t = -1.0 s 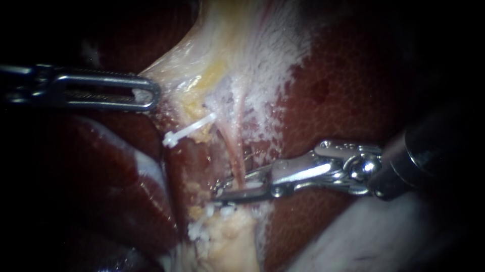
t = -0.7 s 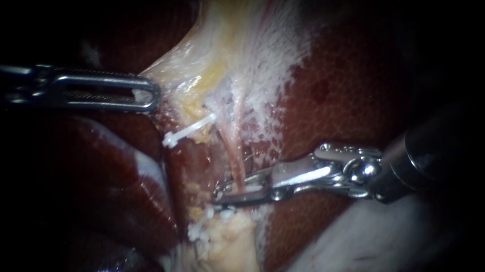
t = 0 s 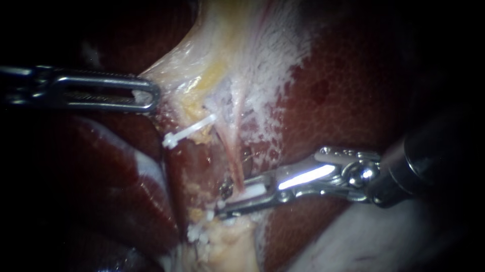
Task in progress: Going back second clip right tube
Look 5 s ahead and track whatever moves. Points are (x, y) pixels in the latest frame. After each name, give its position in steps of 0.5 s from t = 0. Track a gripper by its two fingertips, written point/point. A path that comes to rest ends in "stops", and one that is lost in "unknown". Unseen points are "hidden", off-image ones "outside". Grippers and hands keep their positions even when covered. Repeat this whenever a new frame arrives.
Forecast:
white surgical clip: (242, 195) (238, 193) (235, 195) (230, 196) (238, 194) (246, 191) (243, 186) (243, 190) (242, 190) (239, 200) (237, 199)
white surgical clip: (243, 200) (240, 199) (236, 200) (233, 202) (242, 198) (251, 195) (248, 191) (246, 195) (246, 195) (243, 206) (240, 205)
thin pink tissue tube: (235, 162) (232, 162) (230, 163) (224, 165) (229, 164) (234, 162) (231, 159) (230, 162) (231, 162) (229, 167) (230, 166)
right gripper: (223, 187)/(217, 215) (226, 184)/(215, 213) (224, 184)/(213, 214) (220, 187)/(207, 220) (230, 185)/(221, 219) (241, 182)/(235, 218) (238, 179)/(230, 213) (238, 179)/(224, 216) (238, 179)/(223, 216) (224, 193)/(221, 226) (235, 184)/(231, 219)

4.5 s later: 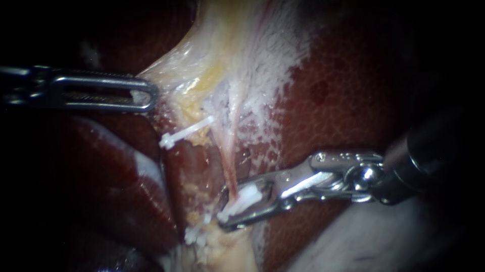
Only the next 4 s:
white surgical clip: (186, 131) (187, 131) (187, 131) (187, 131) (188, 131) (189, 132) (196, 135) (220, 141) (235, 142)
thin pink tissue tube: (229, 167) (230, 166) (230, 165) (231, 164) (232, 164) (233, 165) (238, 165) (242, 167) (245, 168)
pale yellowish gallbladder: (209, 67) (209, 67) (209, 67) (209, 67) (210, 68) (211, 68) (213, 69) (220, 71) (227, 71)
left gripper: (157, 98)/(155, 100) (157, 98)/(155, 100) (157, 98)/(155, 100) (157, 98)/(155, 100) (158, 99)/(156, 101) (160, 100)/(157, 102) (170, 102)/(167, 104) (193, 116)/(190, 118) (208, 121)/(205, 123)
right gripper: (224, 193)/(221, 226) (235, 184)/(231, 219) (246, 174)/(242, 211) (258, 164)/(253, 204) (275, 154)/(273, 198) (292, 144)/(293, 192) (296, 143)/(298, 192) stops

